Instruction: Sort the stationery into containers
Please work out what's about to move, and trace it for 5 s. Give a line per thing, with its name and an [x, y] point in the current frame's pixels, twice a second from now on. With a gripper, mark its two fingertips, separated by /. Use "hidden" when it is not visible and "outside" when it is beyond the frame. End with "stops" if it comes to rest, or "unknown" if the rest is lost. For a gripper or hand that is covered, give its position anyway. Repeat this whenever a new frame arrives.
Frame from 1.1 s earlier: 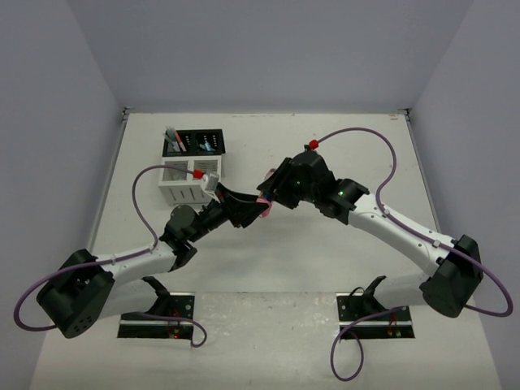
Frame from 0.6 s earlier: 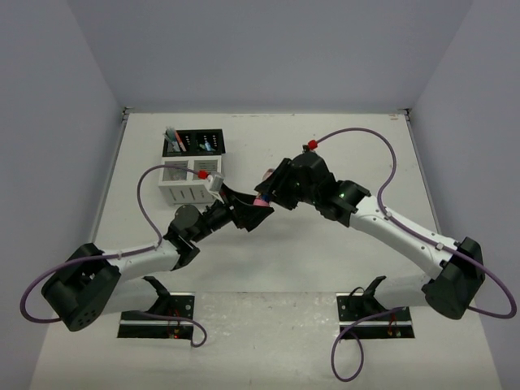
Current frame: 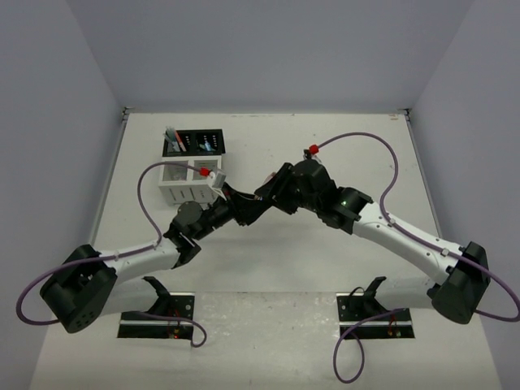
clear tube with pink cap: [262, 192] [256, 193] [230, 174] [201, 153] [203, 164] [206, 168] stops
robot's left gripper: [264, 197]/[270, 202] [252, 193]/[260, 198] [231, 176]/[242, 178] [187, 153]/[200, 150] [189, 163]/[201, 160] [193, 172]/[205, 170] [182, 154]/[211, 149] [111, 168]/[145, 154] [114, 205]/[146, 192] [118, 206]/[149, 194] [121, 204]/[152, 193]
robot's right gripper: [258, 191]/[268, 198] [260, 180]/[277, 192] [272, 178]/[291, 192] [286, 178]/[305, 192] [291, 181]/[310, 194] [291, 183]/[310, 196] [295, 184]/[314, 197] [353, 169]/[387, 179] [404, 201]/[436, 208] [385, 202]/[417, 210] [380, 203]/[412, 212]

